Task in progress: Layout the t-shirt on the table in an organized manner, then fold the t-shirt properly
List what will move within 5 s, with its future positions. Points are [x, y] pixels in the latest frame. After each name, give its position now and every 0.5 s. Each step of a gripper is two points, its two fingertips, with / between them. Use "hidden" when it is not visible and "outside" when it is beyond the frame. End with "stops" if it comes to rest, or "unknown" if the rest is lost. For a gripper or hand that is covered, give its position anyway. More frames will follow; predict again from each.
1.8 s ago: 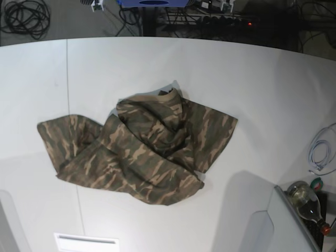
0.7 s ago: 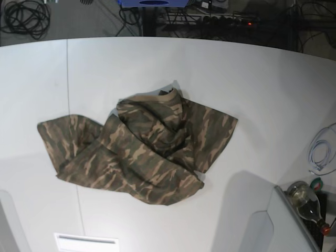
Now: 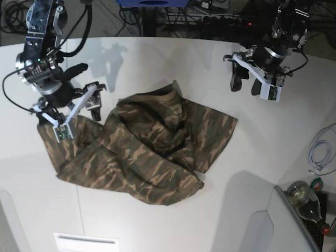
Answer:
camouflage t-shirt: [142, 147] [142, 147] [143, 147] [139, 148] [134, 131] [136, 114] [136, 111] stops
robot's left gripper: [252, 93]/[235, 90] [268, 89]/[260, 89] [270, 94]/[262, 94] [197, 120]/[189, 119] [238, 121]/[231, 120] [270, 119]/[267, 119] [284, 34]/[284, 34] outside outside outside [195, 33]/[194, 33]
robot's right gripper: [94, 122]/[68, 128] [123, 132]/[99, 137] [107, 147]/[106, 147] [66, 179]/[65, 179] [2, 187]/[1, 187] [29, 163]/[2, 166] [33, 77]/[33, 77] outside outside outside outside

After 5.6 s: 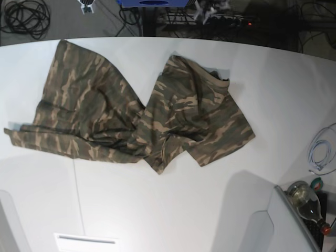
robot's left gripper: [196, 5]/[196, 5] outside [194, 28]/[194, 28] [194, 10]/[194, 10] [197, 32]/[197, 32] [202, 2]/[202, 2] outside [193, 3]/[193, 3] [187, 2]/[187, 2] outside [233, 0]/outside
robot's right gripper: outside outside outside outside [100, 2]/[100, 2] [100, 1]/[100, 1] [100, 1]/[100, 1] outside outside outside [67, 11]/[66, 11]

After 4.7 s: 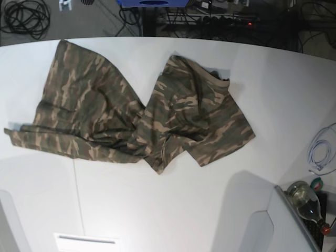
camouflage t-shirt: [136, 111] [136, 111] [138, 114] [141, 118] [141, 122] [139, 124] [139, 124] [138, 125] [136, 120] [128, 93] [109, 89]
robot's left gripper: [230, 2]/[230, 2] [239, 24]/[239, 24] [260, 112]/[256, 111] [253, 124]/[252, 124] [270, 97]/[269, 97] [324, 76]/[324, 76] [314, 78]/[302, 78] [250, 117]/[250, 117] [223, 138]/[223, 137] [231, 95]/[231, 95] [202, 117]/[202, 117]
robot's right gripper: outside [50, 27]/[50, 27] [64, 81]/[47, 83] [65, 91]/[65, 91] [43, 151]/[42, 151] [148, 90]/[124, 110] [186, 81]/[163, 97] [178, 89]/[167, 96] [128, 112]/[127, 112] [48, 119]/[47, 119] [30, 123]/[29, 123]

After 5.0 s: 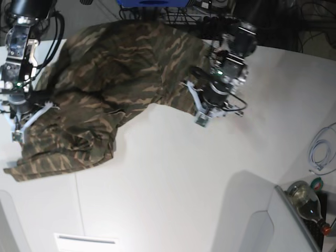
camouflage t-shirt: [109, 89] [91, 91] [93, 90] [106, 89] [125, 88] [138, 91] [142, 95] [139, 97] [136, 99] [109, 100] [85, 97]
robot's left gripper: [202, 117]/[202, 117] [192, 106]/[191, 106] [166, 95]/[166, 95] [186, 94]/[186, 94] [214, 90]/[214, 90] [213, 89]/[213, 89] [213, 86]/[213, 86] [215, 87]/[215, 87] [215, 86]/[215, 86] [214, 102]/[214, 102] [208, 111]/[208, 111]
robot's right gripper: [30, 123]/[29, 123] [11, 121]/[9, 120] [60, 143]/[36, 145] [69, 155]/[66, 156] [74, 169]/[74, 169] [91, 165]/[91, 165] [134, 180]/[133, 180] [177, 138]/[155, 151] [137, 159]/[135, 160] [52, 178]/[50, 178] [2, 139]/[0, 139]

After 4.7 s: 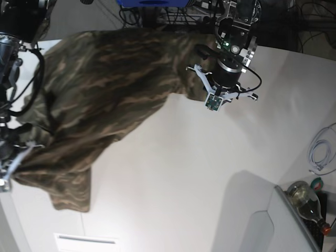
camouflage t-shirt: [94, 100] [79, 96] [79, 96] [79, 96] [79, 96] [80, 96] [98, 109] [120, 115] [119, 115] [116, 115] [116, 115]
robot's left gripper: [213, 108]/[213, 108] [212, 110]/[212, 110] [197, 127]/[197, 127] [107, 152]/[102, 144] [117, 133]/[97, 112] [103, 108]/[102, 107] [147, 116]/[146, 115] [172, 107]/[172, 107] [201, 123]/[187, 120] [211, 134]/[211, 134] [267, 109]/[267, 109]
robot's right gripper: [14, 173]/[13, 173] [12, 126]/outside [65, 130]/[58, 130] [27, 82]/[27, 82] [25, 81]/[25, 81] [28, 73]/[27, 73] [29, 108]/[29, 108] [56, 134]/[56, 134] [44, 134]/[44, 134] [25, 114]/[7, 111] [56, 69]/[33, 65]

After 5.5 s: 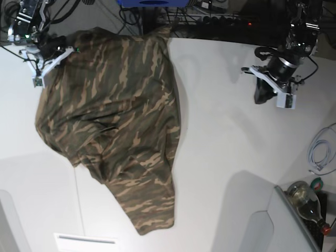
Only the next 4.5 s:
camouflage t-shirt: [116, 115] [106, 118] [76, 133] [79, 133] [83, 133] [84, 133] [95, 126] [95, 126] [90, 129] [87, 130]
robot's left gripper: [257, 102]/[257, 102] [233, 92]/[232, 92] [271, 92]/[271, 92] [280, 82]/[280, 82] [288, 82]/[288, 82] [287, 80]/[287, 80] [289, 81]/[289, 81] [289, 81]/[289, 81] [289, 78]/[289, 78] [288, 77]/[288, 77]
robot's right gripper: [60, 68]/[59, 68] [31, 106]/[30, 106] [2, 161]/[1, 160] [25, 160]/[3, 163] [135, 129]/[113, 140] [138, 131]/[137, 131] [135, 159]/[135, 160] [80, 162]/[67, 164] [128, 116]/[111, 132] [129, 120]/[121, 128]

